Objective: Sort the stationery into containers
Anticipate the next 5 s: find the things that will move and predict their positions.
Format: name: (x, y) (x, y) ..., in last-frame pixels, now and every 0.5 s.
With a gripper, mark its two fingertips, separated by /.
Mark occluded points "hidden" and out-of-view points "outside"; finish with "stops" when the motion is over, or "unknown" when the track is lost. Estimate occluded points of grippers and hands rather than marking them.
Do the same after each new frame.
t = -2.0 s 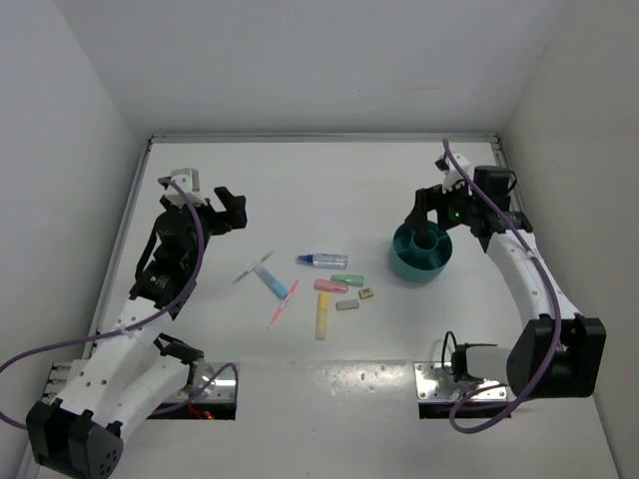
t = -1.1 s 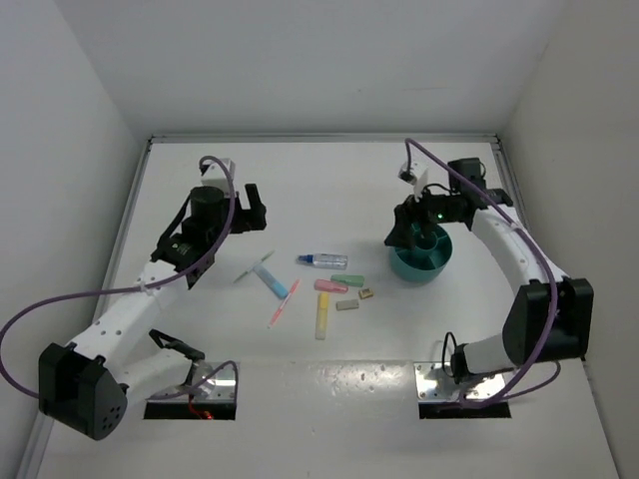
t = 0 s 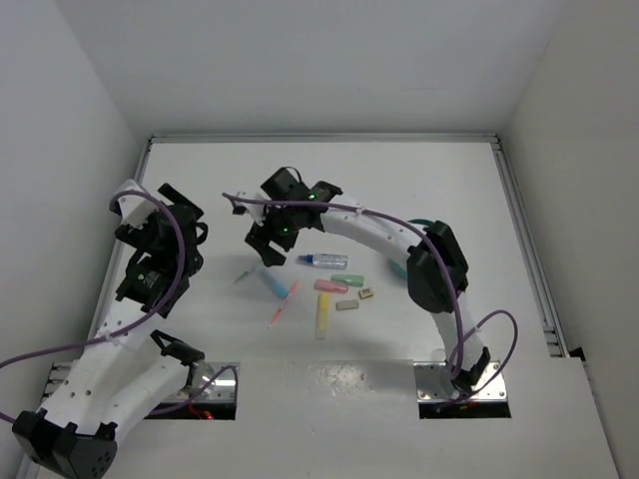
blue highlighter: (271, 281) (271, 281) (271, 281) (283, 279) hidden hidden hidden hidden hidden (426, 237) (426, 237)
robot's left gripper: (149, 223)/(177, 198) (144, 225)/(171, 199) (145, 225)/(171, 198) (145, 225)/(171, 199) (160, 220)/(186, 200) (206, 212)/(233, 206) (214, 212)/(240, 208) (217, 213)/(243, 209) (258, 221)/(258, 221) (315, 284)/(334, 292) (314, 296)/(330, 300)
robot's right gripper: (267, 263)/(276, 240) (262, 283)/(270, 268) (261, 281)/(269, 268) (267, 277)/(271, 271) (319, 194)/(326, 188) (419, 189)/(428, 188) (428, 202)/(436, 202) (423, 216)/(432, 216) (423, 212)/(427, 212) (404, 196)/(413, 193) (406, 204)/(419, 199)

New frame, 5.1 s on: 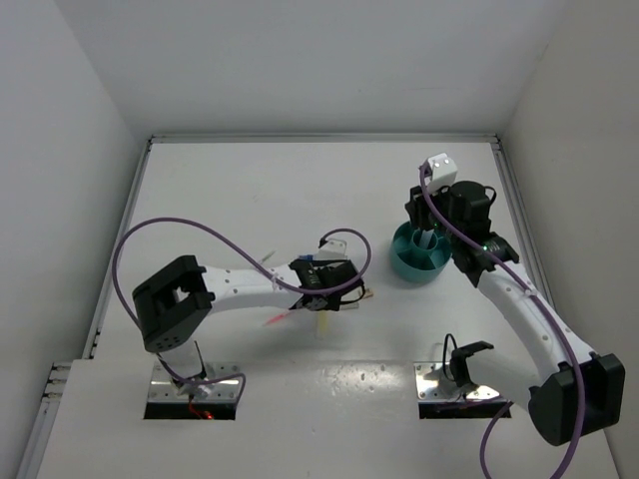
yellow highlighter: (321, 315) (324, 314) (331, 302) (367, 240) (410, 223) (427, 220) (430, 217) (423, 228) (424, 235) stops
robot's left gripper: (314, 295)/(330, 299) (318, 302)/(332, 304) (323, 300)/(330, 302) (365, 217)/(373, 218) (412, 206)/(419, 207) (428, 203)/(434, 205) (431, 200)/(437, 203) (424, 213)/(429, 216) (416, 220)/(427, 226) (414, 207)/(420, 210) (281, 188)/(314, 182)
robot's right gripper: (407, 204)/(420, 199) (410, 202)/(424, 198) (412, 201)/(426, 196) (436, 195)/(437, 194) (459, 188)/(461, 188) (458, 191)/(461, 191) (459, 189)/(462, 188) (459, 189)/(462, 189) (459, 189)/(462, 189) (449, 190)/(468, 189) (400, 219)/(408, 212)

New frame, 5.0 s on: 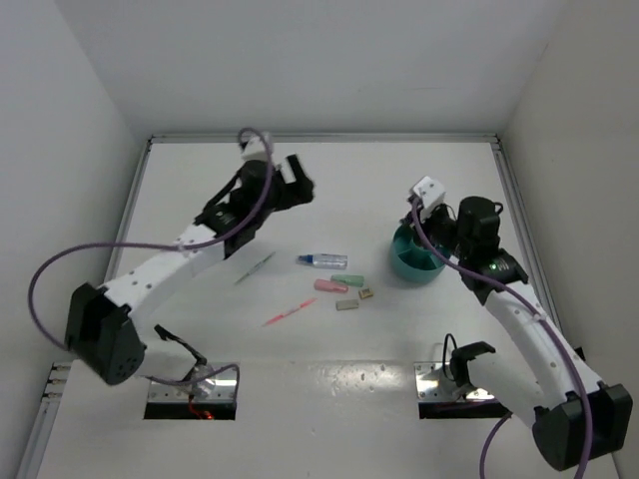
robot's left gripper: (281, 189)/(313, 182) (200, 222)/(229, 209) (186, 221)/(219, 205) (184, 222)/(218, 205) (184, 222)/(218, 205) (185, 222)/(218, 205) (186, 222)/(220, 206) (191, 223)/(224, 208) stops
robot's right gripper: (400, 219)/(408, 212) (308, 247)/(310, 237) (301, 254)/(306, 234) (312, 267)/(316, 245) (318, 274)/(322, 253) (319, 267)/(321, 257) (344, 199)/(353, 191) (395, 198)/(408, 197) (398, 204)/(410, 205) stops

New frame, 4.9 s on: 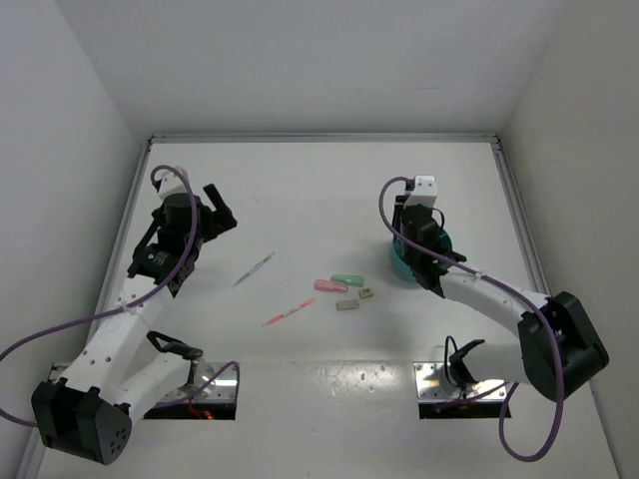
robot's left gripper: (195, 224)/(228, 210) (195, 224)/(228, 210) (195, 224)/(228, 210) (195, 224)/(228, 210) (216, 217)/(216, 217) (237, 235)/(247, 233) (235, 236)/(255, 234) stops
robot's right gripper: (400, 208)/(412, 208) (398, 212)/(410, 212) (397, 215)/(409, 214) (395, 214)/(412, 213) (380, 214)/(394, 207) (339, 271)/(340, 270) (349, 287)/(352, 273) (353, 288)/(355, 274) (348, 285)/(351, 270) (342, 283)/(344, 270) (344, 255)/(346, 249)

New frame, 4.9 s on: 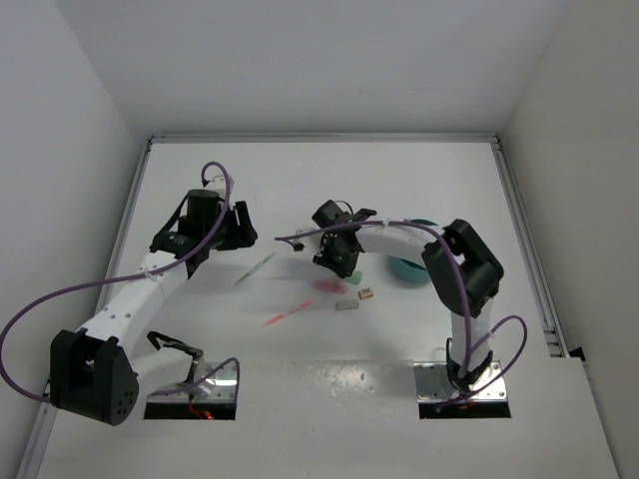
robot's left gripper: (236, 236)/(256, 235) (240, 238)/(260, 237) (245, 239)/(265, 239) (246, 239)/(266, 239) (247, 239)/(266, 239) (247, 239)/(266, 239) (247, 239)/(266, 239) (247, 239)/(266, 239) (257, 240)/(258, 240) (226, 231)/(250, 228) (201, 226)/(230, 216)
robot's right gripper: (342, 273)/(344, 267) (399, 182)/(407, 179) (455, 195)/(463, 195) (445, 201)/(452, 201) (438, 204)/(445, 204) (432, 210)/(438, 210) (428, 213)/(437, 213) (426, 213)/(441, 213) (399, 189)/(404, 184) (332, 276)/(332, 270) (313, 290)/(316, 272)

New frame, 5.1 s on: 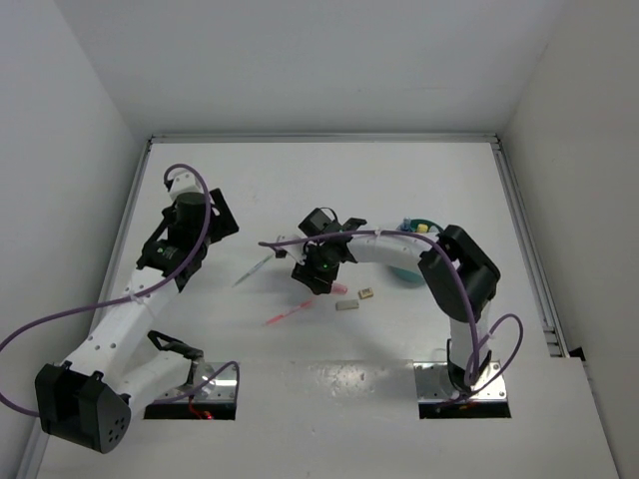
short pink tube: (330, 286) (330, 286) (329, 287) hidden hidden hidden (427, 205) (427, 211) hidden hidden hidden
robot's left gripper: (200, 227)/(230, 217) (201, 228)/(230, 217) (201, 228)/(231, 218) (204, 228)/(233, 219) (207, 228)/(236, 220) (209, 229)/(238, 220) (210, 229)/(239, 221) (210, 229)/(239, 221) (211, 229)/(239, 221) (229, 227)/(230, 227) (249, 254)/(263, 257)
robot's right gripper: (315, 292)/(320, 275) (321, 292)/(326, 275) (323, 285)/(324, 280) (379, 172)/(387, 169) (455, 175)/(463, 175) (429, 199)/(435, 197) (427, 204)/(434, 203) (427, 213)/(433, 211) (423, 216)/(436, 213) (432, 184)/(439, 182) (392, 219)/(393, 216)

